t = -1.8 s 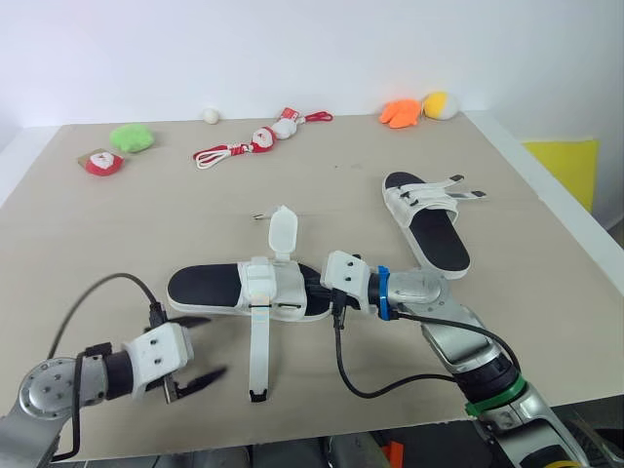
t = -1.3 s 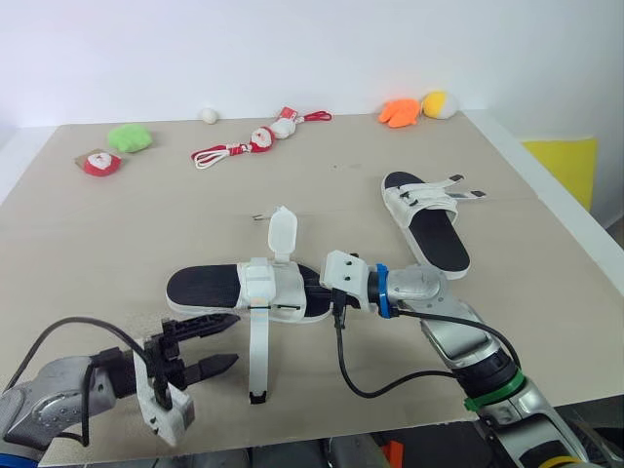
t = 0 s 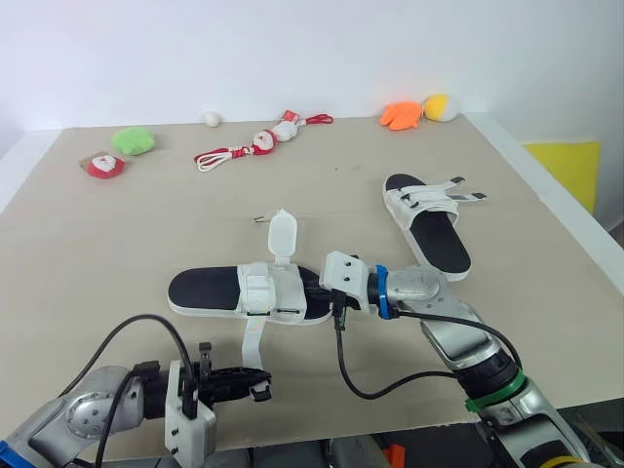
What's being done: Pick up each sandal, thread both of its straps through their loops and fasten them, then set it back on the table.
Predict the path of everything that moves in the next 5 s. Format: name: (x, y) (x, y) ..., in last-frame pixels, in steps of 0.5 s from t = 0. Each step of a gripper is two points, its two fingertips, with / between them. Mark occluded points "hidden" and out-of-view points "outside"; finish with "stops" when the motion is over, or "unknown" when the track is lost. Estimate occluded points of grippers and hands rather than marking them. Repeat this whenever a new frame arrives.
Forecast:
left gripper: (271, 375)/(269, 379) (276, 330)/(275, 331) (280, 285)/(281, 283) (271, 255)/(273, 253) (266, 241)/(269, 239) (267, 239)/(270, 238) (266, 243)/(268, 242) (263, 245)/(267, 246) (256, 236)/(267, 248) (257, 229)/(269, 244) (267, 223)/(275, 232)

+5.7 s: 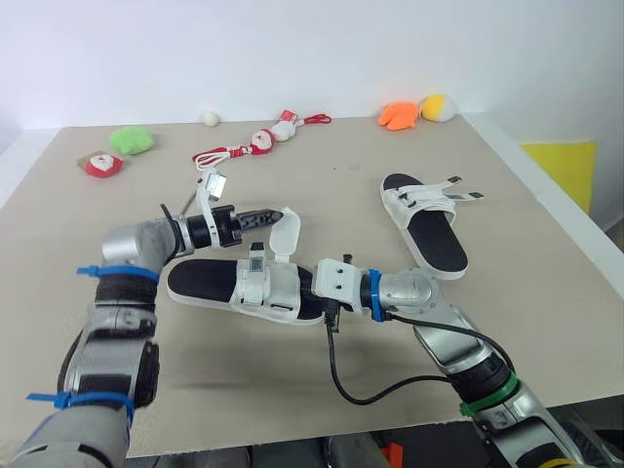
left gripper: (281, 215)/(284, 214) (277, 216)/(280, 216) (274, 216)/(276, 218) (275, 218)/(276, 221) (292, 224)/(291, 227) (300, 239)/(299, 249) (269, 242)/(282, 274) (231, 264)/(254, 310) (249, 328)/(262, 365) (274, 338)/(282, 356) (291, 296)/(294, 297)

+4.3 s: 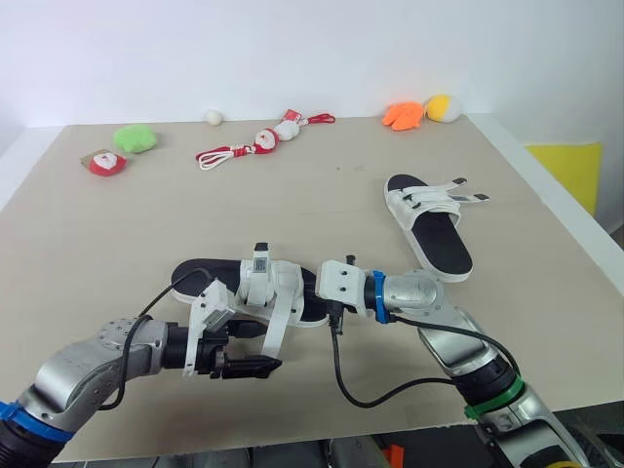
left gripper: (269, 329)/(283, 363) (283, 330)/(286, 332) (299, 267)/(302, 267) (299, 286)/(302, 287) (295, 292)/(298, 293) (292, 294)/(295, 295) (291, 293)/(294, 294) (290, 289)/(293, 290) (290, 288)/(293, 288) (290, 292)/(292, 292) (287, 301)/(290, 302)

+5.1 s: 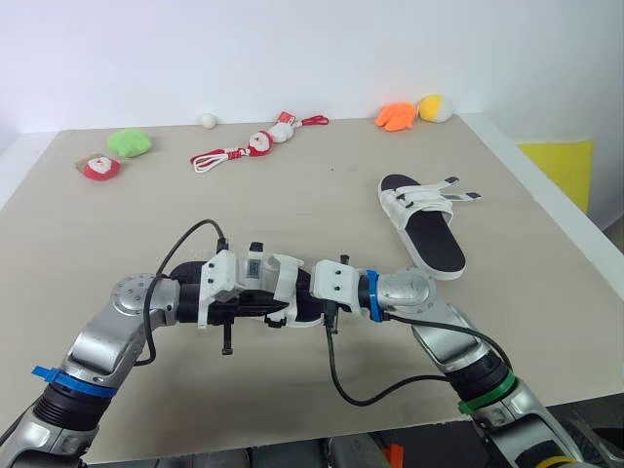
left gripper: (287, 303)/(290, 304) (287, 310)/(290, 311) (288, 317)/(290, 318) (288, 320)/(291, 323) (282, 300)/(293, 343) (251, 323)/(264, 371) (256, 327)/(272, 370) (273, 323)/(287, 351) (284, 337)/(287, 341) (274, 378)/(278, 387) (266, 374)/(273, 402)

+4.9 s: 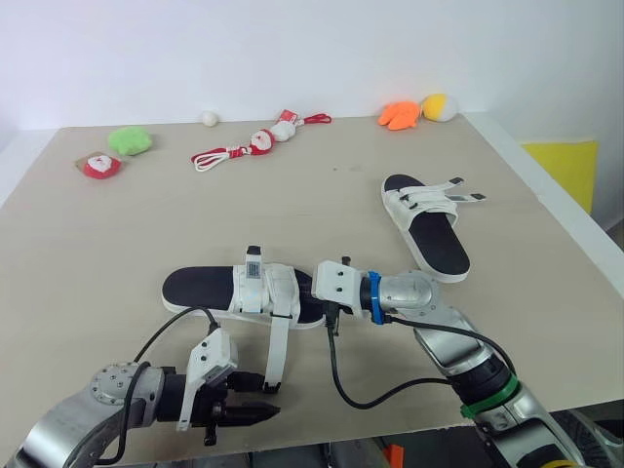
left gripper: (272, 383)/(281, 409) (243, 337)/(240, 373) (256, 332)/(245, 367) (289, 350)/(273, 381) (296, 367)/(289, 377) (300, 343)/(299, 350) (298, 309)/(299, 315) (296, 275)/(298, 280) (293, 241)/(296, 244) (294, 243)/(297, 246) (293, 246)/(296, 249)

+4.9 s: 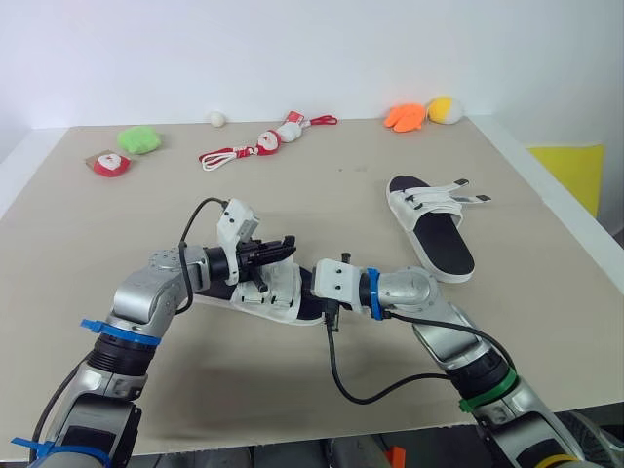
white sandal with black insole: (250, 288) (250, 288) (250, 288) (248, 290) (249, 292) (250, 292) (252, 292) (253, 292) (219, 279) (161, 257) (115, 239)
left gripper: (293, 246)/(296, 249) (292, 248)/(296, 252) (283, 242)/(297, 259) (279, 244)/(290, 257) (264, 238)/(270, 257) (237, 220)/(245, 264) (240, 234)/(238, 281) (269, 263)/(256, 291) (243, 255)/(233, 273) (177, 224)/(175, 244) (125, 200)/(130, 220)
right gripper: (289, 288)/(289, 292) (289, 288)/(289, 292) (289, 288)/(289, 292) (289, 288)/(289, 293) (291, 289)/(291, 293) (294, 289)/(294, 293) (300, 280)/(300, 284) (316, 241)/(316, 245) (325, 214)/(322, 225) (325, 207)/(317, 229) (325, 201)/(313, 232)

